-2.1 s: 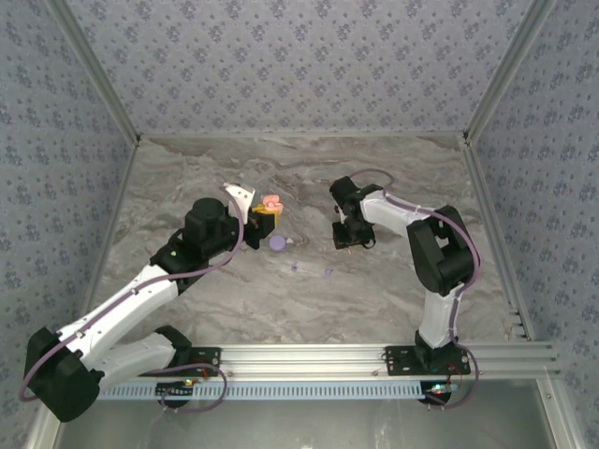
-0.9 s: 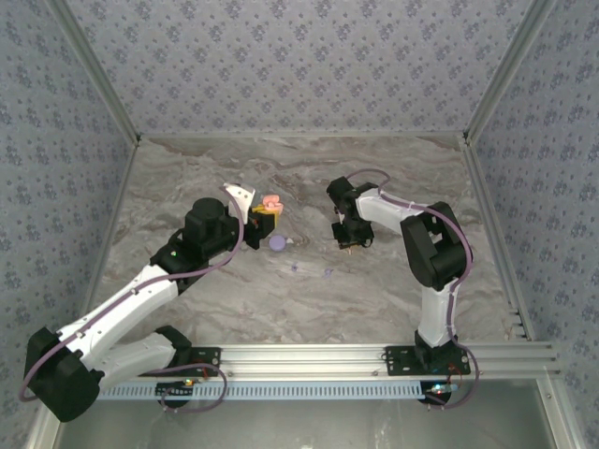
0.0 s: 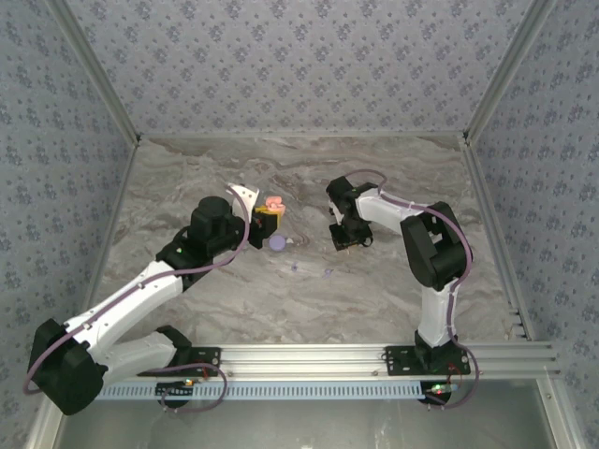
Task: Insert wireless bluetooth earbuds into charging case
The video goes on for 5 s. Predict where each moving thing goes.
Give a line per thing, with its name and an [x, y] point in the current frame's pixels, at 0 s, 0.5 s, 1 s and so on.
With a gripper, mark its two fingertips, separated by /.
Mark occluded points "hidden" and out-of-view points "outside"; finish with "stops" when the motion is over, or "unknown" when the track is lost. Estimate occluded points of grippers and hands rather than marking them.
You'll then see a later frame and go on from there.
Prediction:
pink charging case: [275, 207] [275, 207] [275, 208] [275, 208] [275, 208] [275, 210] [282, 219] [289, 223] [294, 224] [303, 223] [307, 218]
robot's left gripper: [272, 209]/[276, 211] [272, 208]/[277, 211] [272, 210]/[276, 213] [272, 211]/[276, 213] [272, 211]/[276, 213] [272, 211]/[277, 213] [279, 221]/[283, 223] [286, 225]/[290, 226] [292, 226]/[295, 228] [301, 224]/[305, 227] [305, 220]/[309, 223]
robot's right gripper: [342, 247]/[350, 244] [341, 249]/[351, 247] [342, 248]/[351, 247] [342, 248]/[351, 246] [343, 247]/[351, 246] [345, 247]/[351, 246] [342, 243]/[348, 243] [345, 233]/[351, 233] [342, 223]/[348, 222] [339, 210]/[344, 210] [326, 204]/[331, 204]

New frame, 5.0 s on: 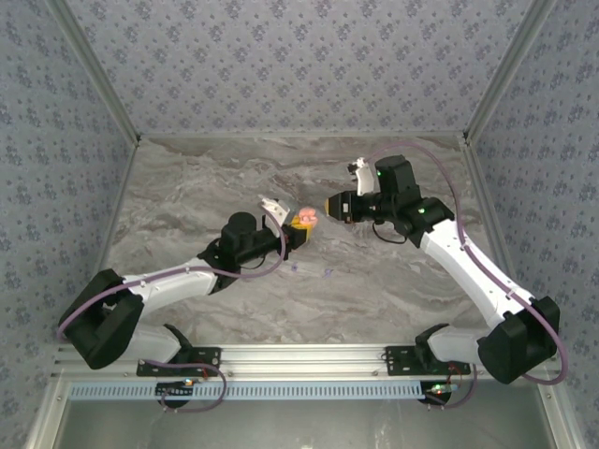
pink charging case: [307, 218] [310, 214] [313, 210] [314, 212] [314, 211] [314, 210] [314, 210] [314, 214] [317, 224] [320, 229] [319, 232]
pink earbud: hidden hidden hidden hidden hidden hidden hidden [320, 214] [322, 225] [325, 231] [325, 233]
robot's left gripper: [305, 220]/[309, 223] [309, 215]/[312, 218] [313, 212]/[317, 215] [315, 213]/[318, 217] [316, 212]/[319, 216] [315, 212]/[319, 215] [315, 213]/[319, 216] [313, 216]/[316, 219] [314, 226]/[317, 231] [317, 230]/[319, 235] [316, 231]/[319, 235]
robot's right gripper: [326, 204]/[331, 203] [322, 202]/[326, 202] [319, 201]/[324, 201] [318, 202]/[323, 201] [318, 202]/[323, 201] [316, 204]/[324, 203] [315, 202]/[327, 200] [336, 195]/[346, 194] [328, 204]/[336, 204] [316, 210]/[324, 210] [311, 214]/[318, 214]

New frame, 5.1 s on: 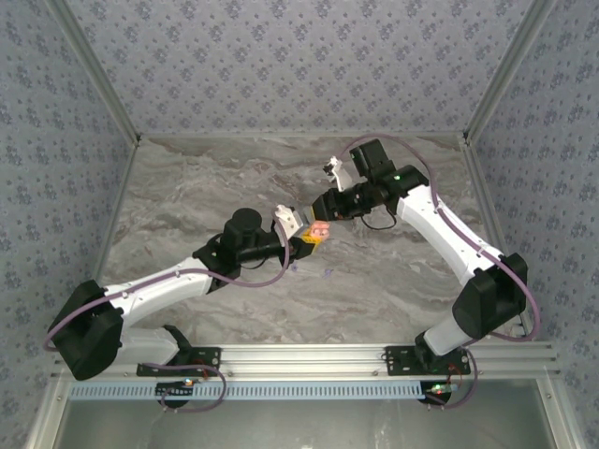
pink charging case: [319, 232] [311, 227] [295, 210] [281, 193] [290, 195] [296, 196] [298, 197] [298, 197] [298, 197] [298, 197] hidden
robot's left gripper: [316, 231]/[318, 235] [311, 226]/[314, 230] [290, 206]/[294, 208] [280, 193]/[285, 192] [289, 198]/[293, 197] [293, 198]/[299, 197] [282, 197]/[299, 195] [254, 199]/[273, 199] [262, 222]/[285, 231] [266, 227]/[288, 240] [269, 235]/[286, 246]
robot's right gripper: [311, 215]/[318, 214] [311, 217]/[317, 216] [341, 204]/[349, 204] [361, 211]/[369, 213] [362, 218]/[371, 220] [362, 220]/[371, 222] [362, 221]/[371, 223] [360, 223]/[370, 225] [358, 224]/[370, 227] stops

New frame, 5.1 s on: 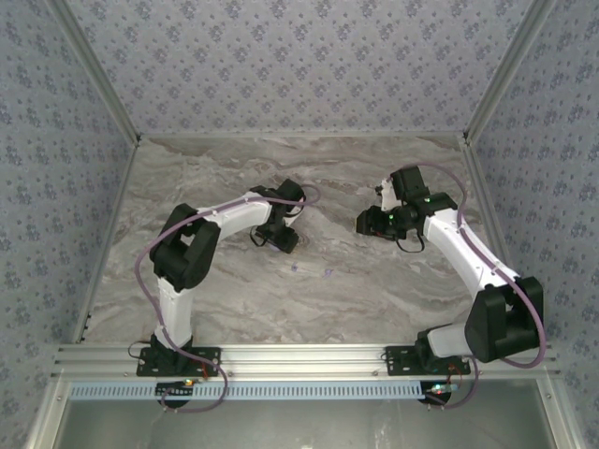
purple charging case: [277, 243] [287, 242] [305, 241] [311, 244] stops
robot's left gripper: [270, 236]/[286, 246] [277, 236]/[290, 241] [304, 241]/[317, 244] [301, 238]/[321, 243] [279, 221]/[291, 221] [286, 234]/[292, 234] [293, 241]/[298, 242] [294, 245]/[299, 245] [290, 245]/[296, 245] [284, 233]/[294, 232] [292, 237]/[301, 236]
robot's right gripper: [358, 228]/[371, 230] [358, 228]/[371, 231] [358, 231]/[371, 233] [358, 233]/[371, 236] [341, 244]/[351, 245] [326, 249]/[330, 249] [321, 242]/[324, 243] [319, 240]/[323, 240] [321, 240]/[328, 240] [324, 237]/[333, 238] [317, 239]/[325, 242]

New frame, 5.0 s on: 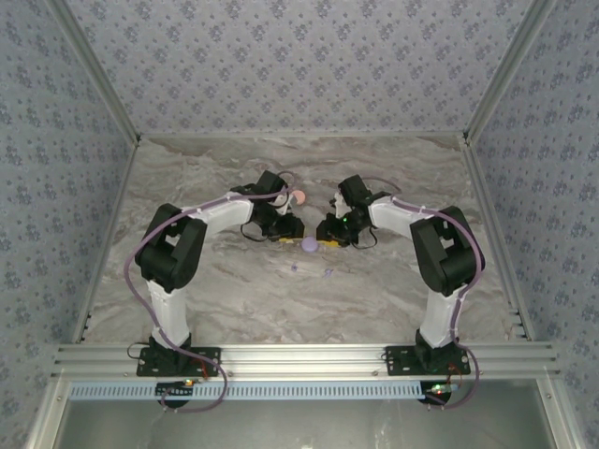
purple charging case: [310, 244] [310, 244] [310, 244] [310, 244] [311, 242] [310, 236] [312, 231] [314, 222] [316, 217] [318, 212] [319, 209]
robot's left gripper: [292, 237]/[301, 236] [294, 242]/[304, 240] [299, 244]/[308, 242] [304, 246]/[312, 243] [306, 244]/[311, 242] [306, 235]/[310, 234] [306, 234]/[310, 232] [311, 222]/[314, 221] [312, 221]/[315, 219] [312, 215]/[317, 213] [316, 210]/[321, 207]
robot's right gripper: [317, 239]/[325, 242] [315, 242]/[321, 244] [315, 242]/[319, 243] [315, 242]/[319, 243] [317, 242]/[323, 244] [324, 235]/[332, 239] [322, 228]/[331, 233] [319, 216]/[326, 222] [317, 215]/[321, 219] [320, 210]/[322, 212] [322, 204]/[324, 207]

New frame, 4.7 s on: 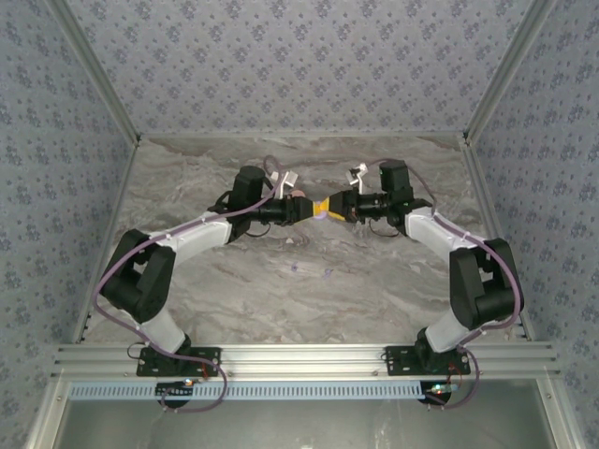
purple charging case: [318, 210] [319, 208] [318, 208] [316, 210] [315, 208] [314, 207] [314, 206] [312, 206] [306, 206] [304, 211] [306, 215]
robot's left gripper: [315, 211]/[320, 209] [316, 209]/[321, 206] [318, 209]/[321, 208] [313, 209]/[316, 209] [313, 207]/[315, 208] [312, 207]/[316, 208] [312, 207]/[316, 208] [313, 208]/[316, 209] [304, 206]/[306, 209] [302, 206]/[305, 211] [307, 211]/[309, 216]

